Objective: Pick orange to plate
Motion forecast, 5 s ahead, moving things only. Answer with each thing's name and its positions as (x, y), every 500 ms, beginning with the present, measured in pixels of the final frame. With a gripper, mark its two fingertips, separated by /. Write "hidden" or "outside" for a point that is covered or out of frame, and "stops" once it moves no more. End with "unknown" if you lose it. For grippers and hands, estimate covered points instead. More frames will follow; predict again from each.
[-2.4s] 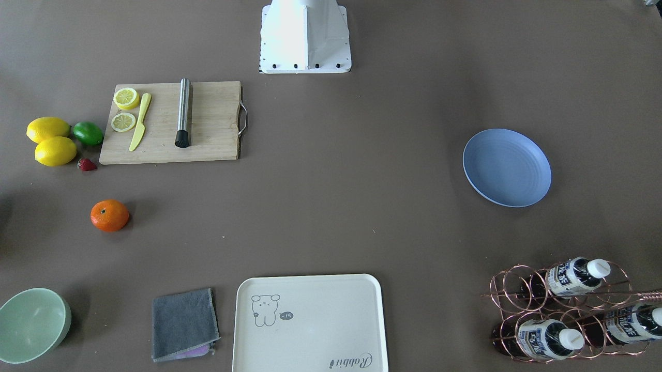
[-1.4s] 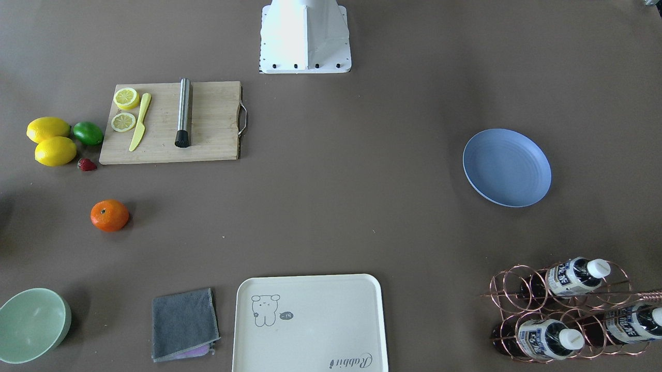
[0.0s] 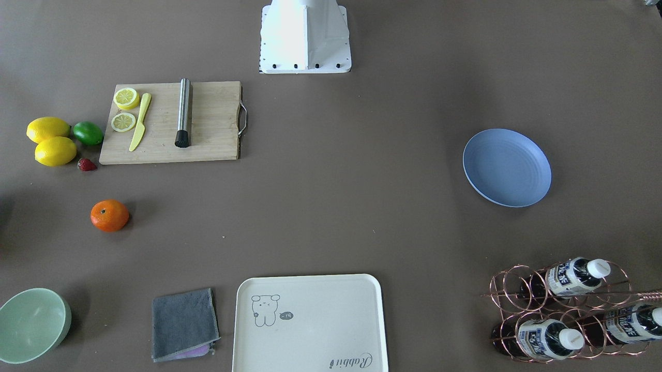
blue plate: (507, 167) (507, 167) (507, 167) (507, 167) (507, 167) (507, 167) (501, 167) (454, 168) (400, 170) (358, 172) (338, 175)
robot's left gripper: outside outside outside/(631, 132) (604, 169)/(569, 161) (562, 186)/(534, 178) (553, 184)/(532, 177) (542, 179)/(536, 177) (529, 170)/(528, 170) (460, 166)/(459, 166) (382, 172)/(381, 172) (350, 172)/(348, 172)
robot's right gripper: outside outside outside (15, 153)/outside (25, 156)/outside stops

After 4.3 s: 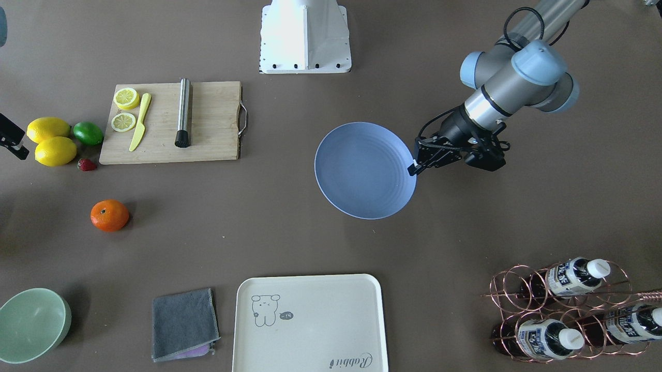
blue plate: (365, 170) (345, 174) (325, 178) (304, 182) stops
orange: (110, 215) (110, 215) (110, 215) (110, 215) (110, 215) (110, 215) (110, 215) (112, 214) (120, 210) (129, 206) (197, 193)
robot's left gripper: (407, 173)/(406, 173) (354, 170)/(353, 170) (348, 176)/(346, 175) (374, 183)/(350, 179) (496, 196)/(460, 185) outside/(626, 164) outside outside outside outside outside
robot's right gripper: (25, 156)/outside (25, 156)/outside (27, 157)/outside (34, 163)/outside (61, 183)/(15, 189) (79, 197)/(34, 203) (105, 209)/(61, 211) (127, 220)/(86, 222) (131, 221)/(92, 223) (142, 216)/(111, 217) (225, 191)/(194, 186)

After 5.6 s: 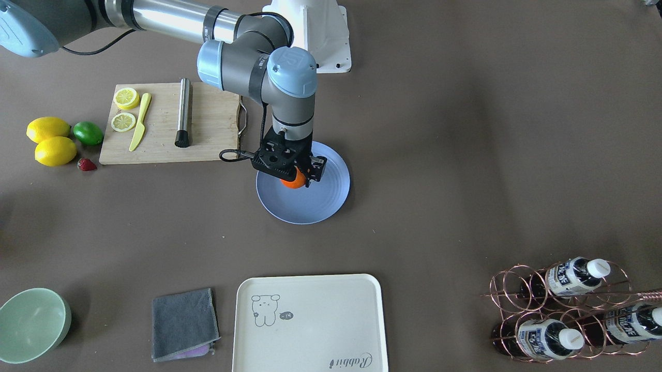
orange: (294, 175) (299, 175) (304, 176) stops
robot's right gripper: (306, 185)/(279, 175) (317, 184)/(291, 175) (320, 186)/(294, 178) (325, 188)/(289, 179) (245, 204)/(202, 196) (77, 199)/(26, 200) outside outside outside outside outside

